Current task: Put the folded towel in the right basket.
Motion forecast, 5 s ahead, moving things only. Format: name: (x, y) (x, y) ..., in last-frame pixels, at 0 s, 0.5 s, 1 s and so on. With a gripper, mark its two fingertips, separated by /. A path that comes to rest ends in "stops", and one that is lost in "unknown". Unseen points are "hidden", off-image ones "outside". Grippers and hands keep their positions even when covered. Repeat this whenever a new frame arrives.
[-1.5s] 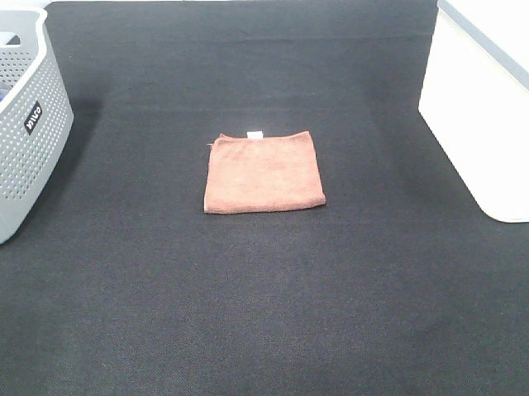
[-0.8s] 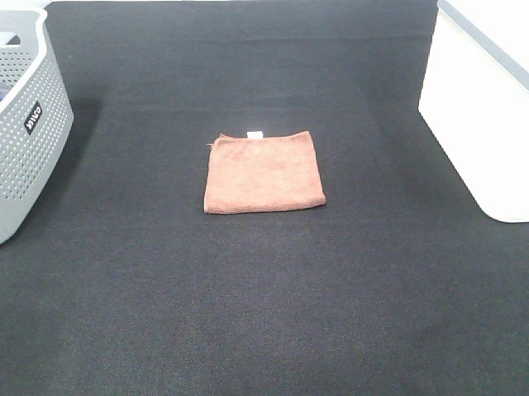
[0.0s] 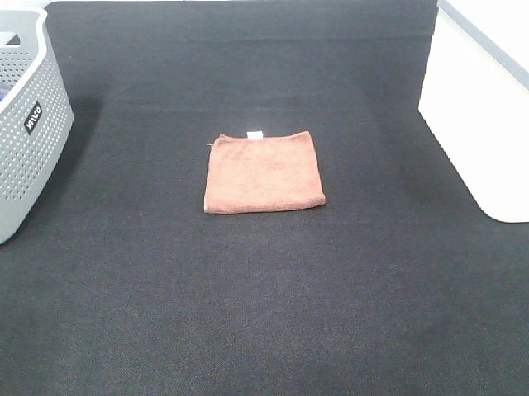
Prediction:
black robot gripper: outside outside outside outside outside outside outside (407, 54)/(458, 58) (330, 120)/(375, 126) (298, 155)/(335, 165) (289, 169)/(324, 177)

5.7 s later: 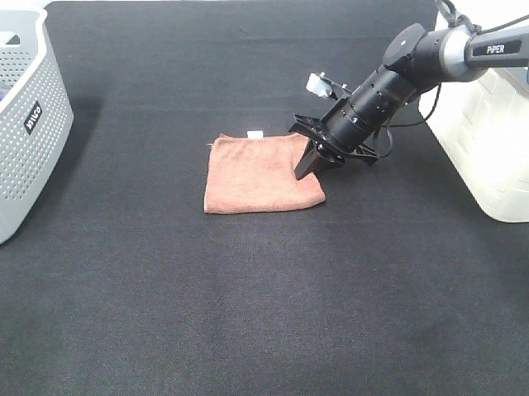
folded orange towel: (263, 174) (271, 161) (328, 109) (422, 29) (495, 19) (517, 40) hidden hidden hidden hidden hidden
black robot gripper: (298, 177)/(302, 177) (295, 138)/(299, 138) (335, 72)/(339, 72) (384, 8)/(388, 8) outside outside outside outside outside outside outside

